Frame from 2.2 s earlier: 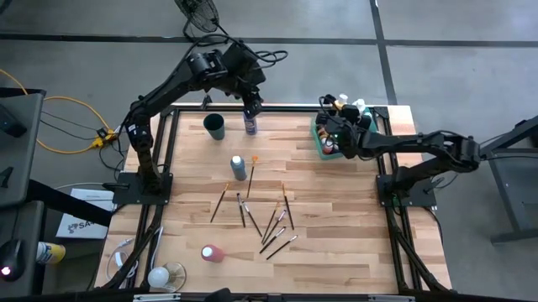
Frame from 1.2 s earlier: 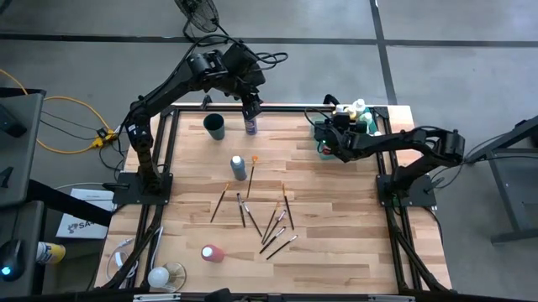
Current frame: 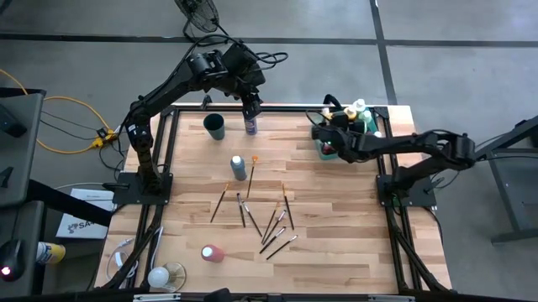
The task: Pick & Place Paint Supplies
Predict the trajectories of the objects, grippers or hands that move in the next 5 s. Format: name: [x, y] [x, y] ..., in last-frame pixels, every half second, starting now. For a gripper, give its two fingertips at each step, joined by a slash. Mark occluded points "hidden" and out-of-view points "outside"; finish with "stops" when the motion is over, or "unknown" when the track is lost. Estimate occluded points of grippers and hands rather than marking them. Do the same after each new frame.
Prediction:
blue paint bottle: [250, 122] [250, 122] [250, 122] [250, 122] [250, 122] [250, 122] [253, 121] [255, 121] [255, 121] [263, 120] [273, 120]
robot's left gripper: [258, 91]/[261, 101] [254, 93]/[258, 103] [241, 101]/[245, 108] [240, 111]/[241, 118] [239, 119]/[240, 126] [244, 119]/[244, 127] [248, 116]/[249, 123] [253, 115]/[253, 129] [257, 113]/[259, 126] [259, 112]/[260, 118] [281, 106]/[281, 116]
robot's right gripper: [323, 117]/[338, 115] [330, 105]/[344, 103] [340, 100]/[354, 97] [337, 102]/[351, 98] [337, 102]/[351, 98] [337, 102]/[351, 98] [337, 102]/[351, 98] [337, 102]/[351, 98] [337, 102]/[351, 98] [329, 106]/[342, 100] [298, 110]/[307, 100]

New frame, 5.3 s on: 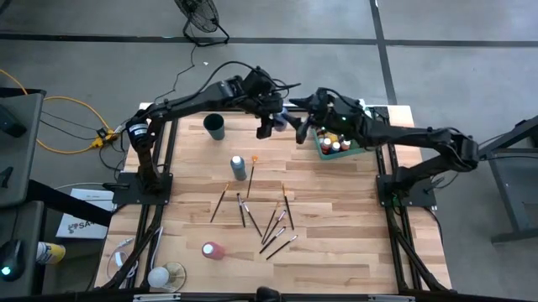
blue paint bottle: [279, 119] [277, 121] [276, 122] [276, 122] [288, 122] [332, 111] [351, 115] [354, 121] [351, 124] [348, 126] [347, 127]
robot's left gripper: [284, 112]/[283, 122] [281, 116]/[280, 126] [281, 117]/[280, 126] [281, 117]/[280, 126] [278, 108]/[278, 123] [271, 100]/[272, 115] stops
robot's right gripper: [281, 113]/[288, 101] [275, 118]/[281, 105] [272, 117]/[277, 106] [272, 116]/[275, 110] [283, 110]/[287, 106] [329, 97]/[335, 94] [349, 103]/[355, 102] [348, 108]/[355, 107] [344, 111]/[350, 111] [345, 114]/[351, 114] [339, 116]/[352, 116]

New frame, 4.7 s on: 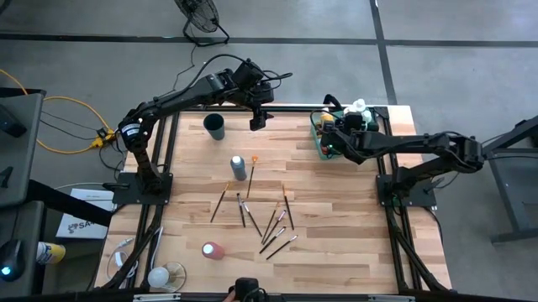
robot's left gripper: [271, 100]/[273, 115] [271, 101]/[272, 116] [270, 102]/[271, 117] [269, 102]/[270, 117] [269, 102]/[271, 117] [268, 103]/[270, 118] [268, 103]/[270, 118] [268, 103]/[270, 118] [268, 104]/[270, 118] [263, 103]/[265, 118] [247, 107]/[251, 121]
robot's right gripper: [342, 115]/[351, 115] [338, 116]/[351, 116] [346, 110]/[359, 109] [346, 104]/[359, 102] [328, 117]/[333, 117] [328, 126]/[328, 126] [341, 129]/[341, 129] [346, 129]/[346, 129] [340, 134]/[340, 134] [333, 123]/[333, 123] [325, 103]/[328, 101]

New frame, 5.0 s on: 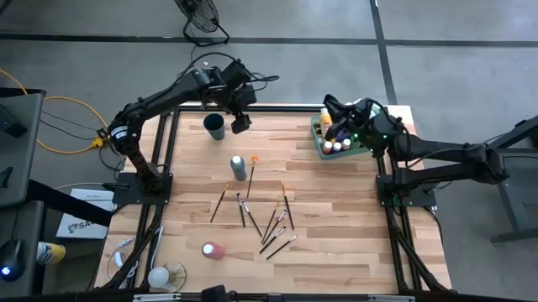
grey-blue paint bottle: [238, 168] [238, 168] [238, 168] [238, 168] [238, 168] [240, 167] [242, 164] [243, 163] [244, 161] [256, 148] [261, 138]
robot's left gripper: [247, 107]/[251, 121] [237, 124]/[240, 137] [217, 148]/[220, 160] [219, 163]/[220, 175] [229, 161]/[228, 175] [235, 158]/[237, 175] [242, 154]/[244, 171] [245, 152]/[246, 168] [247, 156]/[247, 163] [257, 145]/[258, 152] [264, 131]/[265, 139]
robot's right gripper: [325, 103]/[328, 101] [316, 115]/[324, 105] [328, 115]/[336, 104] [327, 115]/[335, 105] [327, 115]/[335, 105] [326, 116]/[335, 106] [326, 119]/[334, 108] [326, 118]/[334, 108] [326, 117]/[335, 107] [312, 124]/[319, 114] [288, 131]/[294, 118]

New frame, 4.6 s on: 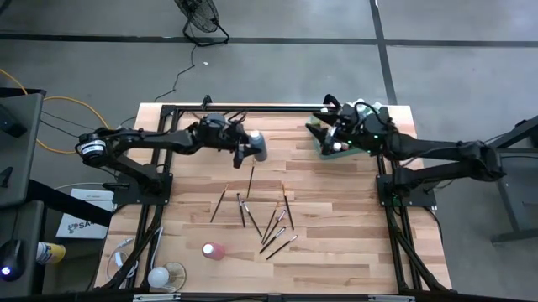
grey-blue paint bottle: [258, 146] [262, 136] [262, 136] [262, 137] [266, 135] [291, 126] [316, 117] [331, 114] [339, 116] [340, 118] [340, 121]
robot's left gripper: [260, 142]/[261, 149] [264, 131]/[266, 139] [264, 130]/[266, 138] [263, 131]/[265, 139] [263, 131]/[265, 139] [263, 128]/[265, 141] [256, 120]/[260, 134] stops
robot's right gripper: [305, 124]/[312, 114] [286, 129]/[291, 115] [264, 132]/[267, 117] [258, 131]/[261, 118] [258, 129]/[260, 123] [264, 129]/[266, 123] [306, 105]/[310, 100] [332, 101]/[337, 98] [338, 103]/[343, 102] [337, 107]/[342, 106] [338, 114]/[345, 113]

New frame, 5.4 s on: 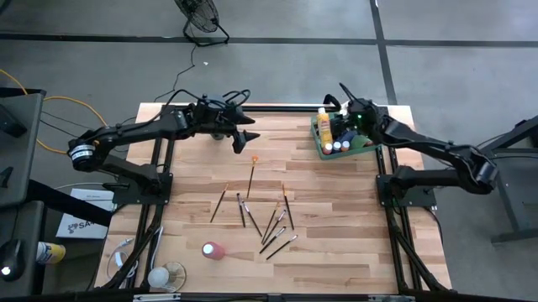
pink paint bottle: [214, 251] [214, 251] [214, 251] [214, 251] [214, 251] [214, 251] [214, 251] [216, 251] [223, 252] [228, 253] [232, 249]
robot's left gripper: [255, 120]/[260, 133] [231, 150]/[231, 162] [203, 190]/[198, 203] [196, 211]/[186, 223] [209, 218]/[200, 232] [214, 224]/[206, 239] [210, 237]/[200, 251] [219, 243]/[210, 257] [230, 246]/[219, 261] [239, 251]/[227, 265] [245, 247]/[240, 257]
robot's right gripper: [334, 115]/[347, 111] [332, 118]/[341, 111] [327, 131]/[335, 120] [322, 150]/[329, 138] [317, 168]/[323, 154] [319, 181]/[322, 164] [319, 182]/[322, 166] [319, 183]/[322, 166] [319, 182]/[322, 166] [318, 181]/[322, 166] [314, 182]/[317, 167]

